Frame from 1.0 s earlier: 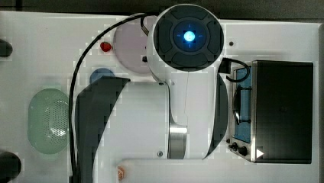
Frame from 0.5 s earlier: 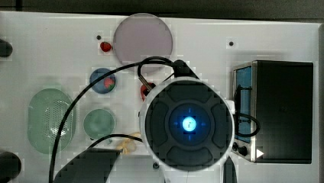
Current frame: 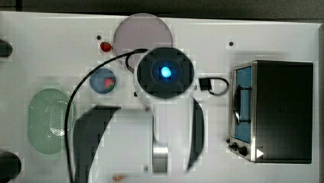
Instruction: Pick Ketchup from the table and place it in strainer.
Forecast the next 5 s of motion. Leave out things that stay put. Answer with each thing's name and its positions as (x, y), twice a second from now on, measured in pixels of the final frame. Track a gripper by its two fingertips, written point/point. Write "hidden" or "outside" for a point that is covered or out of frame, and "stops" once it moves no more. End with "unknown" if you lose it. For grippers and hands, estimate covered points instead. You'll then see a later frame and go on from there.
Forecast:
red ketchup bottle: hidden hidden hidden (150, 104) (150, 104) (147, 106) (125, 92) (103, 100) (81, 110) (59, 119) (57, 120)
gripper: (174, 109)/(148, 90) (168, 107)/(143, 103) (166, 96)/(143, 98) (165, 101)/(144, 103) (161, 106)/(146, 108) (160, 105)/(145, 108) (146, 93)/(126, 95) (96, 108)/(76, 108) (53, 126)/(33, 124) (54, 128)/(28, 123) (70, 128)/(46, 122)

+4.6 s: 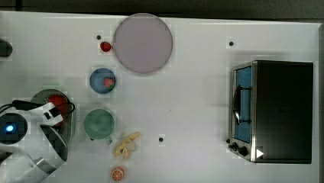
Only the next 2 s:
gripper: (55, 128)/(29, 123) (73, 128)/(49, 121) (111, 109)/(85, 93) (187, 119)/(168, 91) (191, 128)/(172, 97)

